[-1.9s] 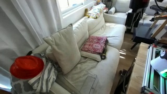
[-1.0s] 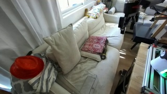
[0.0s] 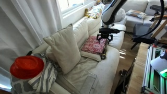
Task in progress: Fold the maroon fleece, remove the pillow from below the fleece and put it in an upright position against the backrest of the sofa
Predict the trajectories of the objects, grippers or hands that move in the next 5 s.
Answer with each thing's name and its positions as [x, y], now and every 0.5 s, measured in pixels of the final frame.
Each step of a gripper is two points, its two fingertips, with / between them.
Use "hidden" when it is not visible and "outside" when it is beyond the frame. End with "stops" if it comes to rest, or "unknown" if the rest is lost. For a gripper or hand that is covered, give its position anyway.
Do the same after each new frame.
gripper: [108, 44]/[100, 44] [106, 46]/[97, 45] [106, 46]/[98, 45] [104, 46]/[97, 48] [99, 46]/[94, 49] [98, 46]/[93, 50] [98, 47]/[94, 51] [98, 47]/[94, 51] [96, 48]/[93, 53] [94, 49]/[92, 54] [93, 47]/[91, 52]

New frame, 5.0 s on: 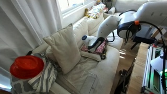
maroon patterned fleece: [95, 45] [95, 45] [95, 45] [95, 45] [95, 44] [96, 42] [96, 41] [97, 40] [98, 39] stops
gripper: [93, 47]/[91, 52] [94, 48]/[92, 53] [95, 48]/[93, 53] [95, 50]/[94, 52] [95, 49]/[94, 49] [96, 41]/[96, 42] [97, 39]/[96, 40] [100, 36]/[100, 36] [104, 35]/[103, 36] [104, 34]/[103, 35] [105, 33]/[103, 34]

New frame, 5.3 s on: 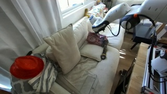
gripper: [104, 31]/[100, 34] [101, 34]/[97, 38] [98, 38]/[95, 42] [96, 39]/[92, 43] [93, 50]/[92, 55] [94, 54]/[95, 59] [96, 54]/[96, 59] [98, 56]/[97, 59] [98, 58]/[98, 58] [96, 56]/[96, 56] [96, 48]/[95, 48]

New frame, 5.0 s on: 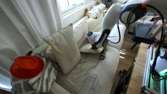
maroon patterned fleece: [97, 39] [97, 37] [97, 34] [98, 35] [100, 37] [101, 39] stops
beige pillow: [92, 46] [92, 42] [92, 38] [93, 35] [92, 35] [93, 32] [94, 30] [92, 31] [89, 34] [86, 37] [85, 39]
yellow and black flashlight: [103, 54] [98, 54] stops
gripper: [96, 48]/[95, 48] [94, 40]/[94, 40] [94, 32]/[94, 32] [96, 27]/[96, 27] [96, 25]/[95, 25] [97, 20]/[97, 20] [98, 11]/[98, 11] [94, 15]/[94, 15] [88, 16]/[88, 16] [83, 19]/[82, 19] [80, 23]/[79, 23]

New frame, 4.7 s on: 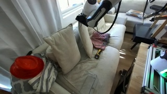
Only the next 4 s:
gripper: [81, 22]/[81, 22] [79, 23]/[79, 22] [81, 19]/[81, 19] [82, 19]/[82, 18] [83, 19]/[81, 15] [90, 17]/[85, 13] [96, 15]/[90, 13] [101, 14]/[94, 14] [103, 13]/[98, 16]

